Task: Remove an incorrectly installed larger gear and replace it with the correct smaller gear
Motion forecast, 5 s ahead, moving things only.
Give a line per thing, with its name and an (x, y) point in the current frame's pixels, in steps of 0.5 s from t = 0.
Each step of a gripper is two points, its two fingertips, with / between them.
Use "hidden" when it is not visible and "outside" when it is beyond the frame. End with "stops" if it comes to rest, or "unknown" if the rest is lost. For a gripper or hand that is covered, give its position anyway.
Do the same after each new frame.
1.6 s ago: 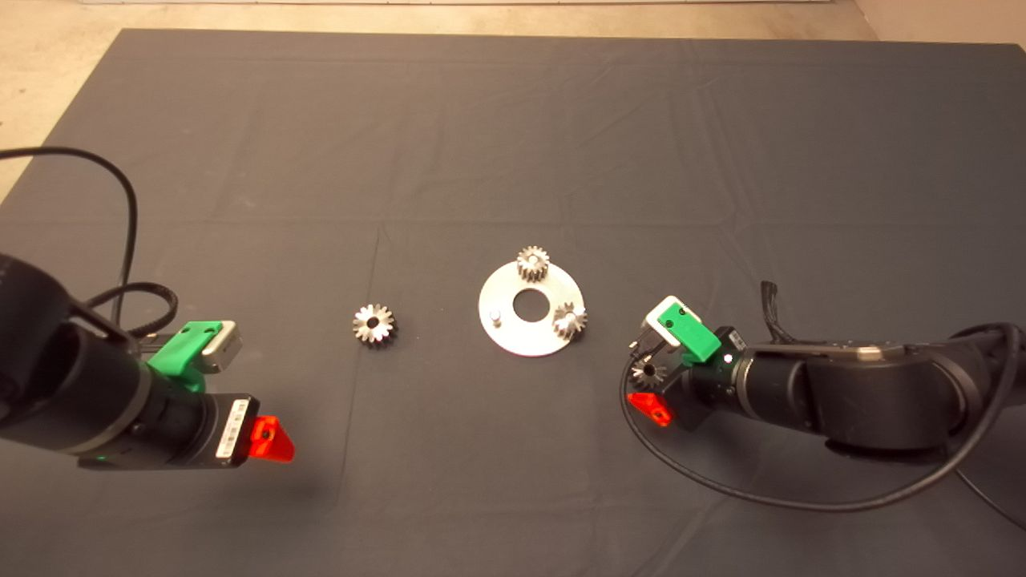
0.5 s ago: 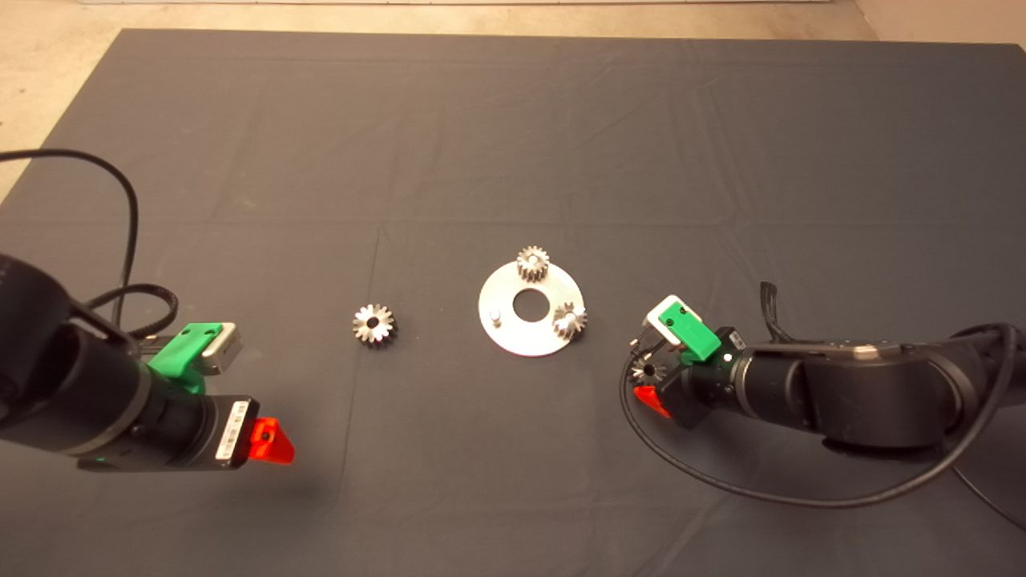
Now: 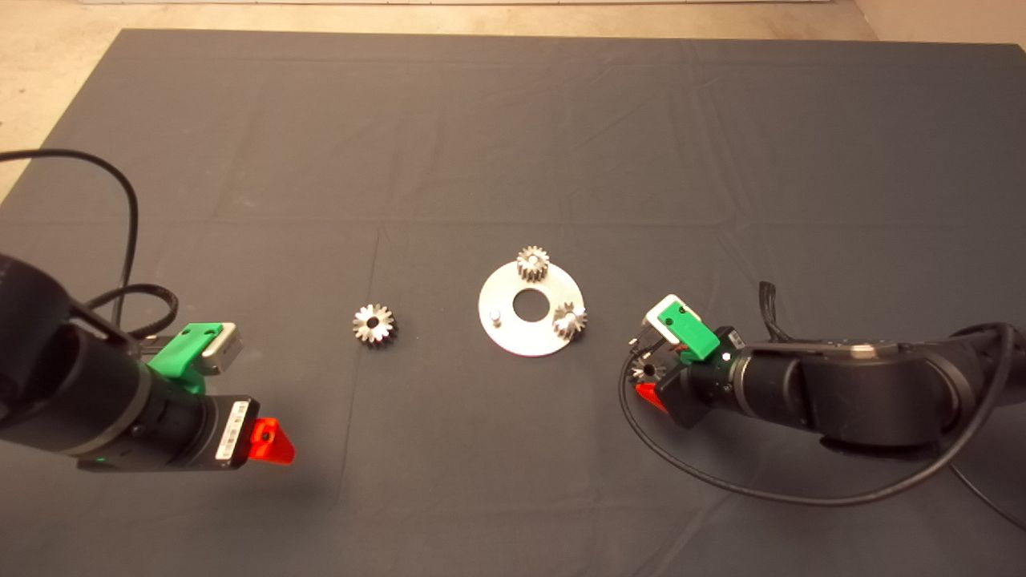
small silver gear: (649, 369) (648, 363) (646, 357) (643, 351) (642, 347) (642, 348) (643, 349) (643, 349) (643, 349) (641, 347) (631, 335)
robot's right gripper: (641, 386)/(676, 356) (640, 382)/(674, 354) (639, 373)/(671, 348) (634, 368)/(662, 347) (633, 361)/(661, 343) (633, 365)/(658, 349) (635, 364)/(658, 350) (635, 366)/(658, 353) (636, 365)/(658, 353) (636, 370)/(657, 357) (618, 349)/(640, 334)

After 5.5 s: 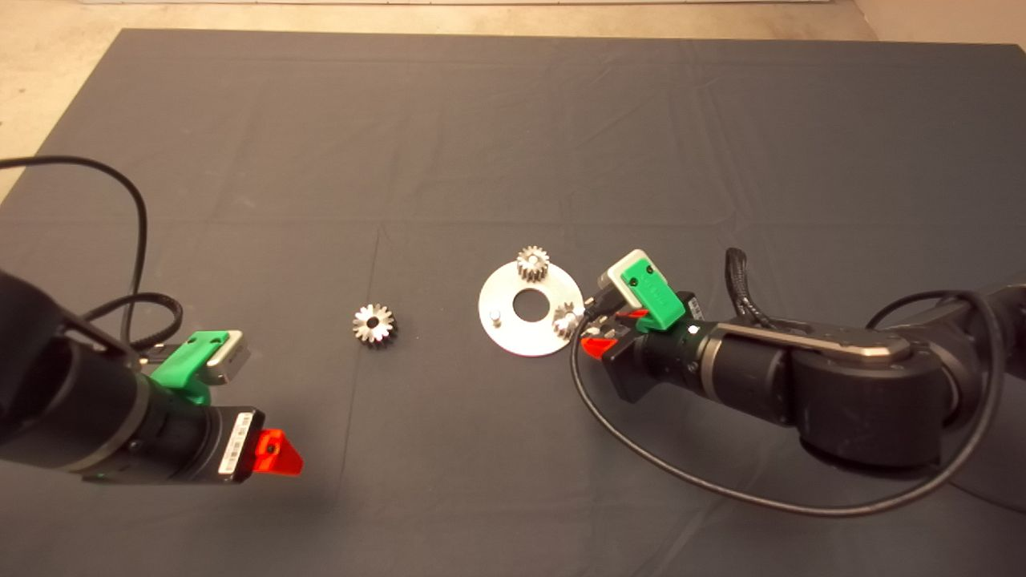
small silver gear: (601, 327) (560, 314) (535, 301) (525, 295) (516, 293) (507, 297) (502, 300) stops
robot's right gripper: (588, 338)/(610, 322) (543, 324)/(565, 308) (523, 320)/(545, 305) (516, 304)/(538, 288) (502, 307)/(524, 291) (497, 310)/(519, 294) (490, 314)/(512, 297) (491, 308)/(512, 292) (488, 307)/(509, 291) stops

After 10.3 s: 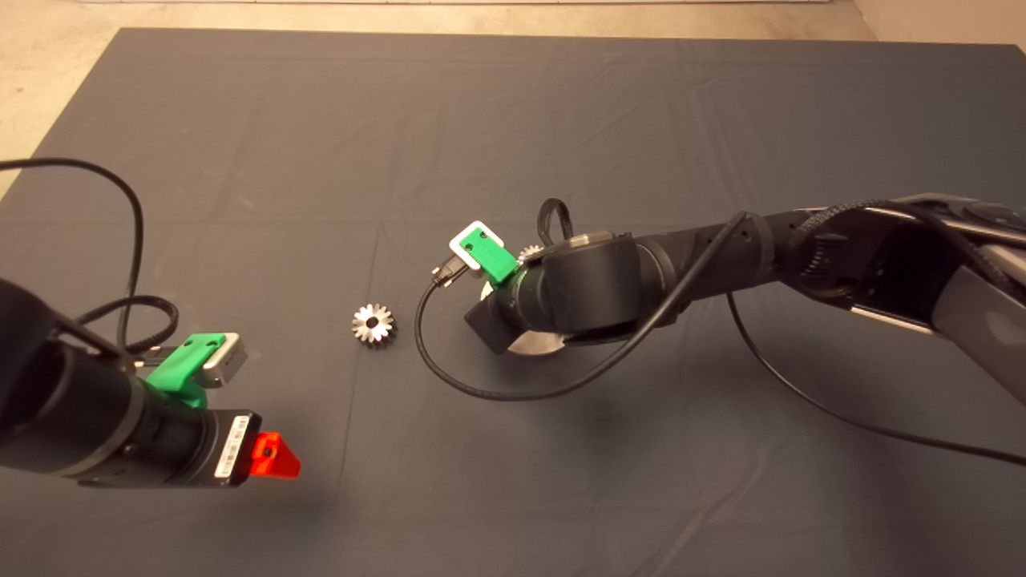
robot's right gripper: (486, 317)/(505, 299) (488, 317)/(508, 299) (488, 316)/(508, 298) (487, 315)/(507, 298) (483, 313)/(503, 296) (481, 316)/(501, 300) (481, 317)/(501, 300) (481, 317)/(502, 300) (480, 318)/(503, 299) (476, 324)/(504, 300) (483, 314)/(519, 280)

